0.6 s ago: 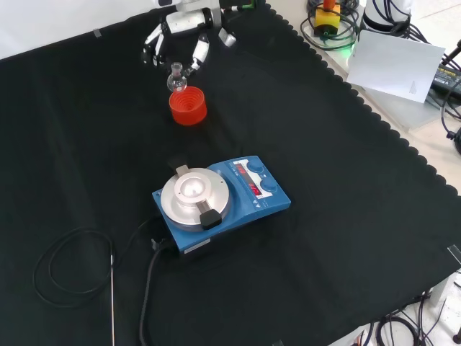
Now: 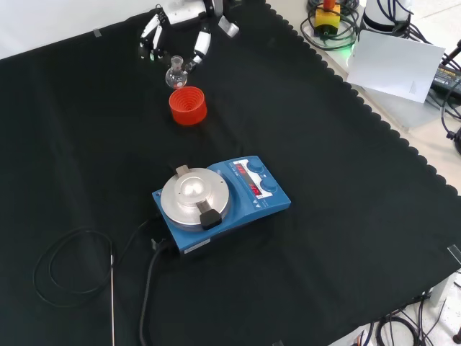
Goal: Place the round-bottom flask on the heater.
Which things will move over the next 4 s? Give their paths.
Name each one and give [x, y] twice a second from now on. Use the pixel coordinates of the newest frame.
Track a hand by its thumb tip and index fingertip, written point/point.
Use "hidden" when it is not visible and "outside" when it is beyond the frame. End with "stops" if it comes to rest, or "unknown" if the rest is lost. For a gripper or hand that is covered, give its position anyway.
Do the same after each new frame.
clear glass round-bottom flask: [176, 74] [173, 97] [169, 120] [172, 141] [184, 158] [191, 169] [194, 176] [194, 180] [194, 181]
five-fingered robot hand: [185, 69]/[169, 63] [182, 93]/[164, 86] [180, 116]/[160, 110] [183, 137]/[163, 131] [196, 153]/[175, 149] [202, 163]/[180, 163] [206, 168]/[185, 170] [205, 172]/[186, 174] [204, 172]/[187, 174]

